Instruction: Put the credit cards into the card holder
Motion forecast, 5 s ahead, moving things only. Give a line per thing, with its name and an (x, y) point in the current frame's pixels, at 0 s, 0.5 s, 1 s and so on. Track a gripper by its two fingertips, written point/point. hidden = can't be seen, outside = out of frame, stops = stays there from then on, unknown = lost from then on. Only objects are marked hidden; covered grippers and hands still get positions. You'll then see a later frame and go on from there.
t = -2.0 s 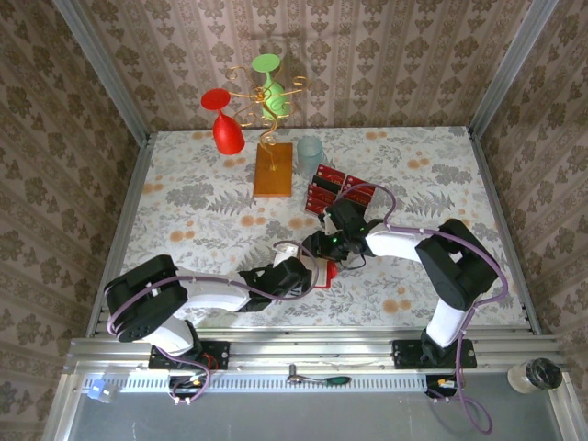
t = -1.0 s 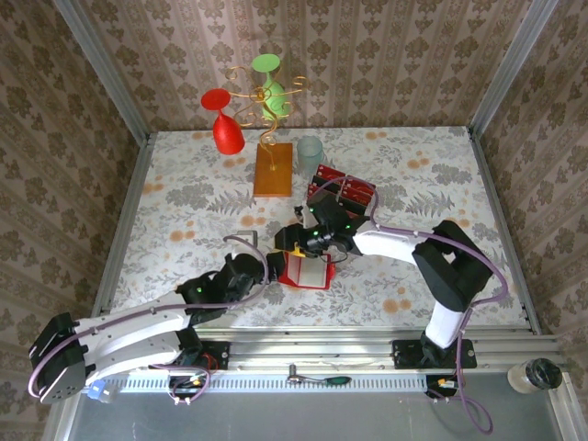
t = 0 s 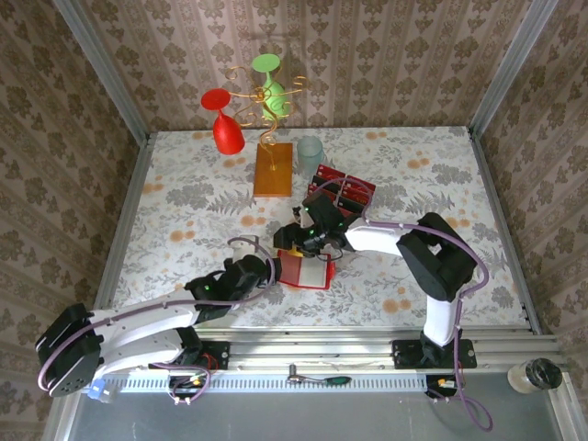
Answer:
robot's left gripper: (246, 258)/(274, 259) (258, 254)/(286, 256) (258, 258)/(286, 261) (255, 262)/(283, 265) stops
robot's right gripper: (274, 245)/(288, 250) (297, 241)/(310, 246) (328, 259)/(345, 261) (337, 267)/(338, 267) (342, 261)/(348, 262) (340, 221)/(372, 220) (342, 217)/(375, 211) (345, 217)/(359, 213) (345, 214)/(356, 209) (347, 216)/(351, 213) (343, 214)/(343, 214)

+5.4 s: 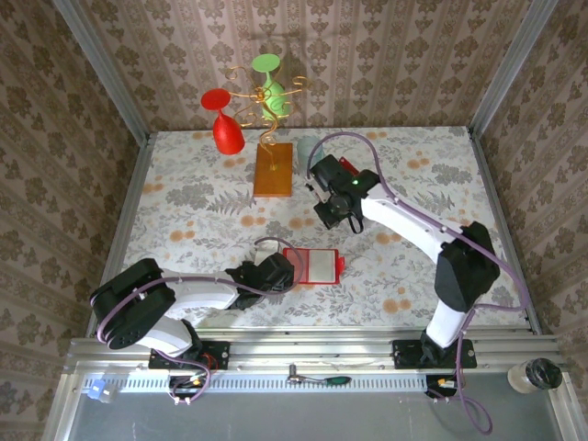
red credit card: hidden hidden hidden (302, 265) (302, 264) (303, 262) (307, 254) (317, 251) stops
robot's right gripper: (331, 211)/(332, 211) (315, 252)/(315, 252) (308, 258)/(308, 258) (308, 261)/(308, 261) (308, 262)/(308, 261) (308, 262)/(308, 262) (311, 252)/(312, 252) (322, 249)/(322, 249) (323, 254)/(324, 254) (319, 248)/(319, 248) (321, 253)/(321, 253)

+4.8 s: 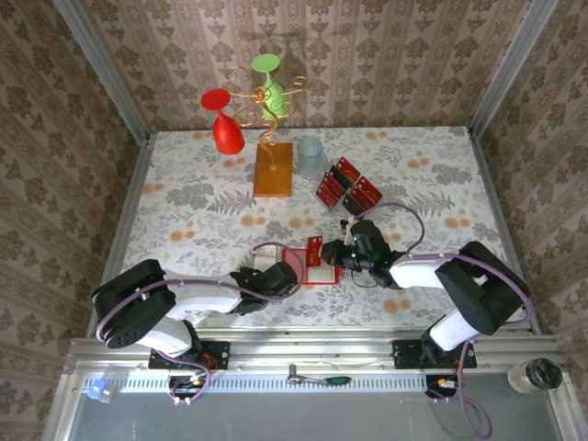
red credit card: (314, 251) (314, 254) (314, 257) (313, 261) (313, 265) (313, 265) (313, 265) (311, 266) (310, 266) (309, 266) (304, 266)
robot's right gripper: (320, 251)/(320, 251) (320, 252)/(320, 252) (318, 255)/(319, 256) (320, 262)/(320, 262) (319, 265)/(320, 265) (320, 265)/(320, 265) (320, 266)/(320, 266) (317, 267)/(317, 267) (314, 266)/(322, 267) (320, 264)/(321, 264) (311, 263)/(312, 263)

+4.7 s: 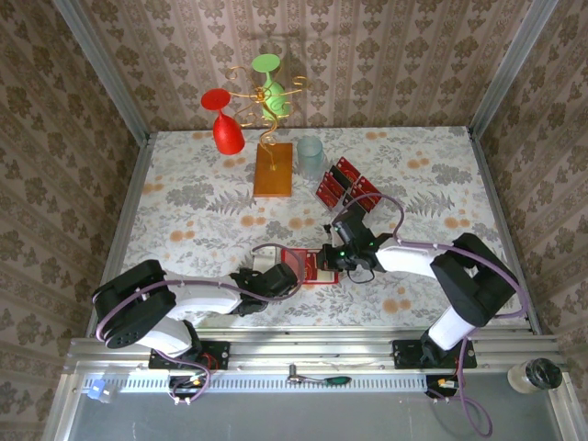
red credit card: (309, 266) (300, 266) (298, 266) (297, 266) (297, 266) (296, 266) (296, 266) hidden hidden hidden hidden
robot's left gripper: (254, 270)/(282, 272) (254, 270)/(282, 271) (243, 266)/(272, 266) (245, 268)/(274, 269) (246, 268)/(274, 268) (246, 268)/(274, 269) (240, 265)/(270, 264) (249, 253)/(279, 252) (276, 257)/(305, 259) (281, 260)/(311, 263) (283, 261)/(312, 266)
robot's right gripper: (317, 263)/(317, 263) (306, 264)/(306, 264) (303, 265)/(303, 265) (306, 258)/(306, 258) (305, 261)/(306, 261) (303, 263)/(304, 263) (301, 253)/(305, 253) (319, 254)/(322, 254) (326, 254)/(330, 254) (323, 256)/(325, 256) (321, 257)/(322, 257)

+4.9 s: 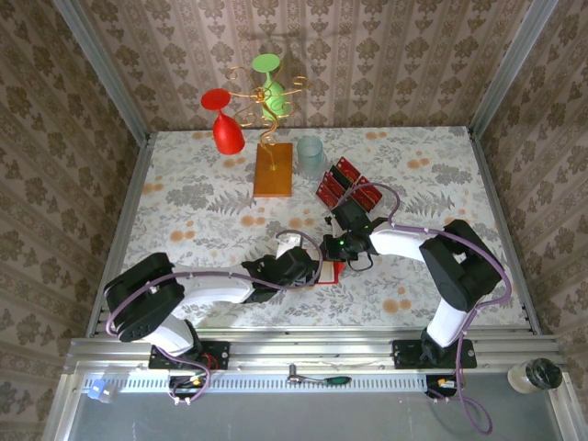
robot's left gripper: (283, 260)/(313, 264) (284, 265)/(309, 269) (285, 265)/(309, 270) (285, 265)/(309, 270) (285, 266)/(309, 270) (285, 266)/(309, 270) (284, 262)/(310, 266) (263, 249)/(291, 249) (251, 252)/(279, 252) (251, 257)/(279, 257) (253, 262)/(282, 263)
robot's right gripper: (321, 256)/(323, 257) (318, 256)/(324, 257) (320, 253)/(330, 255) (318, 253)/(327, 255) (318, 253)/(326, 255) (319, 254)/(326, 255) (314, 251)/(322, 253) (300, 251)/(309, 253) (287, 260)/(296, 262) (292, 252)/(297, 253) (299, 259)/(300, 259)

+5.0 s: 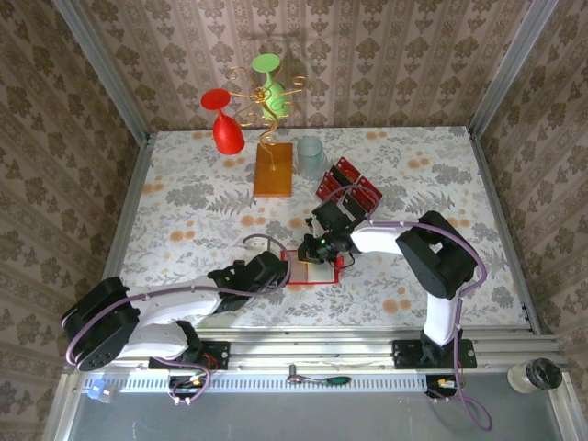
black credit card: (354, 208) (354, 208) (354, 208) (354, 208) (354, 208) (354, 208) (351, 208) (344, 200) (315, 240) (304, 257) (301, 258)
robot's right gripper: (299, 259)/(300, 259) (298, 259)/(299, 259) (306, 226)/(313, 228) (342, 209)/(352, 207) (349, 204)/(359, 200) (350, 204)/(359, 201) (353, 204)/(355, 204) (348, 198)/(348, 198) (319, 235)/(319, 235) (308, 253)/(309, 253) (306, 255)/(307, 255)

